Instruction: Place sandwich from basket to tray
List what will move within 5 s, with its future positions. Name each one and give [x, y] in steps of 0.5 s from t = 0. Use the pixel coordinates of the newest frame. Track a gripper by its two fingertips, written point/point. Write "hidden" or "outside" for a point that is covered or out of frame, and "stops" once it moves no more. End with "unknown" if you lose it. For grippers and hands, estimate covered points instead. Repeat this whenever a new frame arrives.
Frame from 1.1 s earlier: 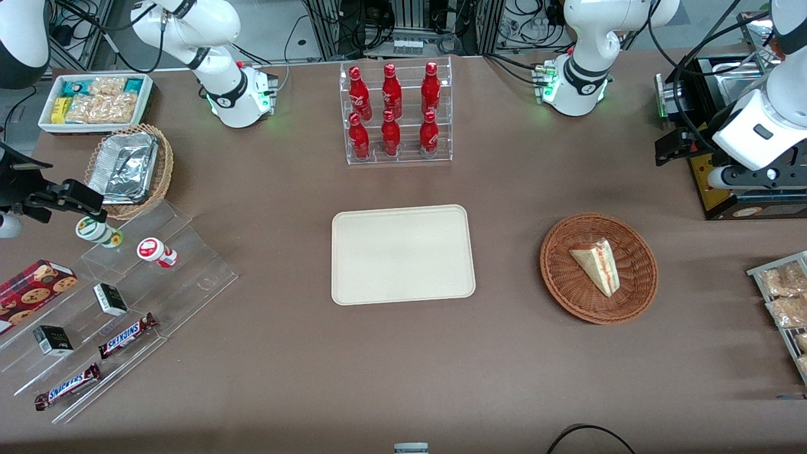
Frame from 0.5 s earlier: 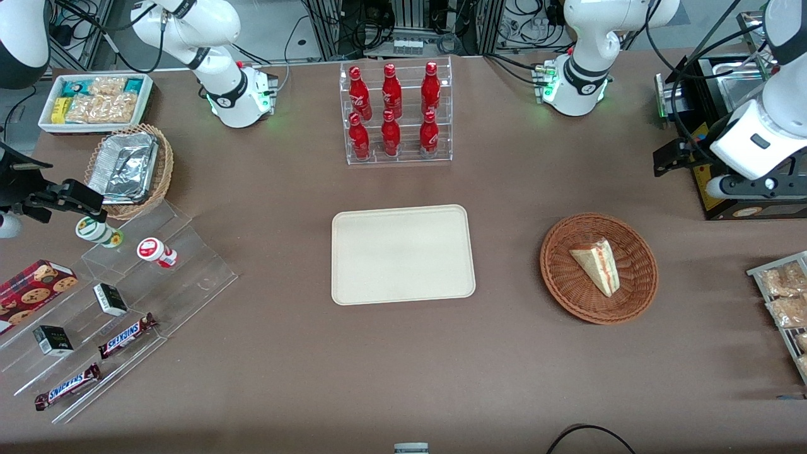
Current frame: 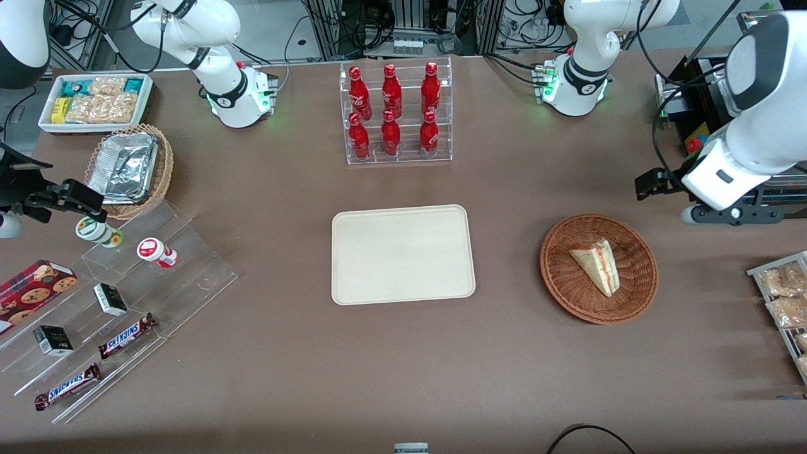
wrapped triangular sandwich: [598, 266] [598, 266] [598, 266] [598, 266] [598, 266] [598, 266] [598, 266] [600, 264] [582, 262] [538, 262] [494, 261]
gripper: [640, 196]/[688, 197] [617, 221]/[659, 220] [606, 237]/[644, 232] [603, 259]/[633, 241] [597, 262]/[624, 242] [593, 261]/[619, 242] [588, 263]/[613, 244] [591, 261]/[603, 252] [599, 255]/[606, 251] [544, 245]/[550, 243] [489, 244]/[495, 243]

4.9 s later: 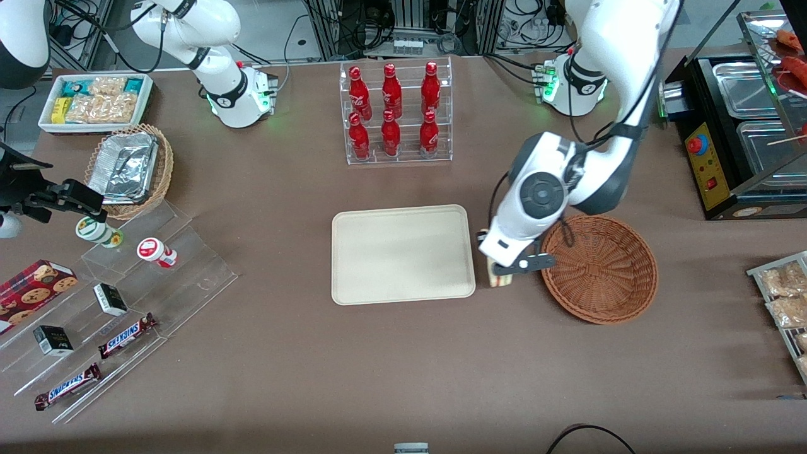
wrapped triangular sandwich: [499, 261] [451, 261] [424, 261] [411, 256] [406, 251] stops
gripper: [495, 243]/[501, 242] [448, 246]/[454, 245] [418, 247]/[424, 246] [408, 244]/[414, 243] [405, 239]/[411, 238] [399, 241]/[413, 238] [387, 245]/[420, 237] [399, 239]/[435, 231] [459, 241]/[499, 229] [516, 236]/[557, 227] [568, 226]/[611, 221]

